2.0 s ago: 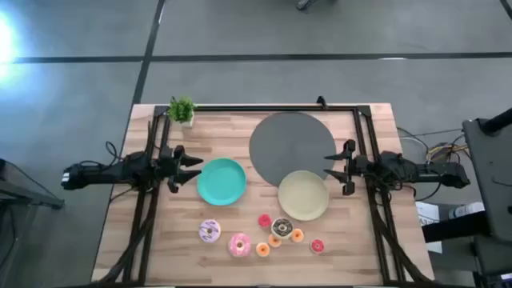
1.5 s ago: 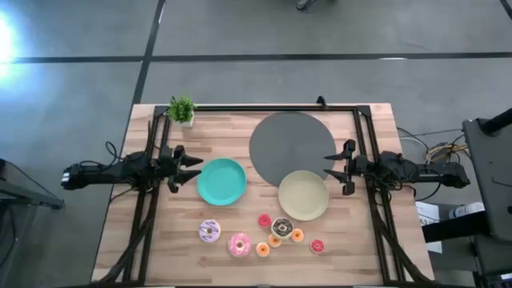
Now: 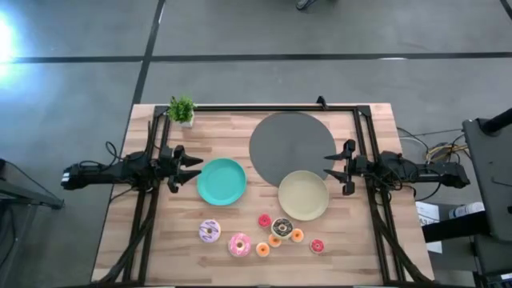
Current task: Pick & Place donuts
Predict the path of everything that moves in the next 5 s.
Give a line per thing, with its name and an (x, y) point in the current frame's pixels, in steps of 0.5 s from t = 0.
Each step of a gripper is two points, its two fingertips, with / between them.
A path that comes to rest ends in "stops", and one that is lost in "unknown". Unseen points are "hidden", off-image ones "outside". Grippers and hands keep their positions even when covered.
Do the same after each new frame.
robot's left gripper: (203, 163)/(202, 172) (203, 163)/(202, 172) (202, 157)/(199, 158) stops
robot's right gripper: (323, 170)/(324, 159) (325, 167)/(322, 166) (320, 169)/(318, 170) (333, 208)/(336, 205) (322, 245)/(328, 237) (316, 248)/(321, 240) (320, 248)/(328, 239) (318, 249)/(323, 242) (318, 249)/(325, 240) (317, 246)/(320, 240) (319, 216)/(319, 216)

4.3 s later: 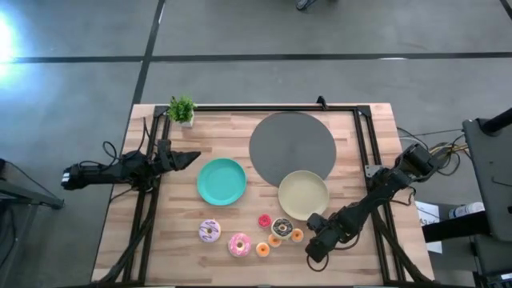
robot's left gripper: (202, 155)/(200, 155) (202, 155)/(200, 155) (202, 155)/(200, 154) (201, 154)/(200, 154) (203, 158)/(201, 158) (215, 172)/(216, 177) (217, 178)/(218, 184) stops
robot's right gripper: (315, 247)/(321, 239) (319, 238)/(319, 238) (311, 206)/(311, 206) (311, 210)/(316, 203) (306, 212)/(310, 201) (304, 245)/(303, 232) (295, 251)/(295, 240) (295, 250)/(295, 240) (303, 246)/(304, 235) (300, 245)/(300, 236) (298, 243)/(299, 234)

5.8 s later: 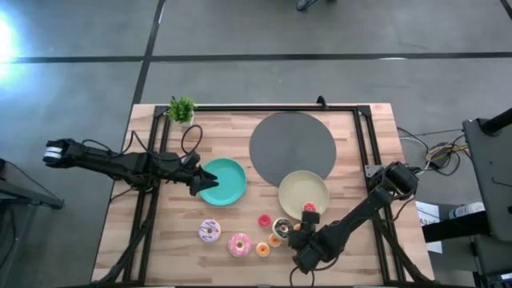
small blue and orange donut: (299, 230) hidden (293, 218) (285, 212) (283, 207) (285, 203) (286, 200) (286, 196) (286, 194) (294, 202) (296, 200)
robot's left gripper: (217, 178)/(218, 183) (217, 178)/(218, 183) (219, 178)/(220, 183) (245, 185)/(241, 190) (278, 192)/(271, 196) (290, 194)/(282, 200) (288, 197)/(280, 201) (287, 196)/(287, 196) (287, 194)/(287, 194) (295, 202)/(295, 203) (297, 196)/(297, 200)
robot's right gripper: (298, 241)/(299, 233) (300, 236)/(300, 235) (291, 218)/(291, 218) (286, 205)/(286, 205) (286, 205)/(286, 205) (288, 202)/(288, 202) (289, 195)/(289, 195) (291, 194)/(291, 194) (309, 190)/(313, 189) (318, 188)/(325, 186) (319, 190)/(326, 187)

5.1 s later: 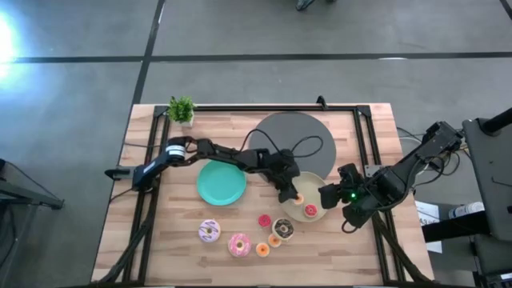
robot's left gripper: (297, 194)/(298, 198) (296, 189)/(296, 195) (295, 192)/(295, 197) (296, 195)/(296, 201) (297, 197)/(297, 197) (286, 192)/(286, 192) (292, 192)/(292, 192) (294, 193)/(294, 193) (293, 193)/(293, 193) (298, 190)/(297, 191) (282, 186)/(281, 191)
robot's right gripper: (319, 190)/(326, 187) (320, 195)/(327, 192) (320, 195)/(327, 192) (320, 195)/(327, 192) (319, 198)/(326, 195) (303, 202)/(305, 192) (297, 201)/(299, 188) (291, 203)/(292, 191) (294, 201)/(294, 194) (298, 199)/(298, 199) (311, 218)/(311, 218)

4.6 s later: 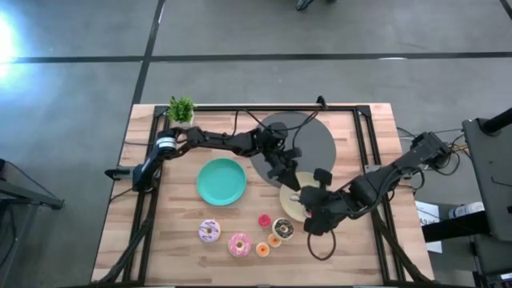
small red donut: (265, 221) (265, 221) (265, 221) (265, 221) (265, 221) (265, 221) (265, 221) (264, 220) (269, 215) (279, 205) (291, 195)
robot's left gripper: (300, 188)/(298, 189) (276, 187)/(274, 193) (265, 174)/(263, 182) (256, 167)/(256, 174) (255, 167)/(256, 174) (254, 191)/(255, 198) (264, 208)/(265, 217) (261, 211)/(264, 219) (263, 216)/(264, 218) (284, 196)/(284, 196) (292, 195)/(292, 195)
robot's right gripper: (299, 201)/(299, 201) (306, 220)/(306, 220) (301, 210)/(301, 210) (298, 207)/(298, 207) (304, 192)/(308, 186) (303, 205)/(306, 196) (317, 209)/(321, 200) (323, 214)/(326, 205) (325, 214)/(329, 206) (331, 207)/(336, 199) (332, 207)/(337, 200)

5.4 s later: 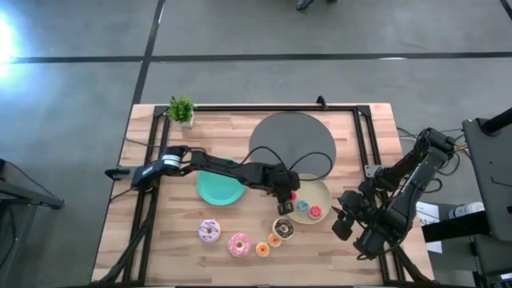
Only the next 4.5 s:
chocolate donut: (283, 229) (283, 229) (283, 229) (283, 229) (283, 229) (283, 229) (283, 229) (283, 228) (281, 224) (274, 213)
robot's left gripper: (291, 191)/(292, 195) (292, 193)/(293, 198) (270, 199)/(272, 203) (262, 193)/(263, 196) (259, 194)/(260, 198) (260, 217)/(260, 222) (261, 215)/(262, 223) (253, 212)/(253, 220) (250, 212)/(250, 220) (249, 204)/(250, 212)
robot's right gripper: (333, 207)/(337, 200) (325, 215)/(328, 210) (308, 199)/(308, 199) (309, 200)/(309, 200) (299, 201)/(299, 201) (308, 225)/(308, 219) (295, 244)/(291, 230) (286, 246)/(283, 234) (284, 235)/(283, 226) (276, 223)/(276, 222)

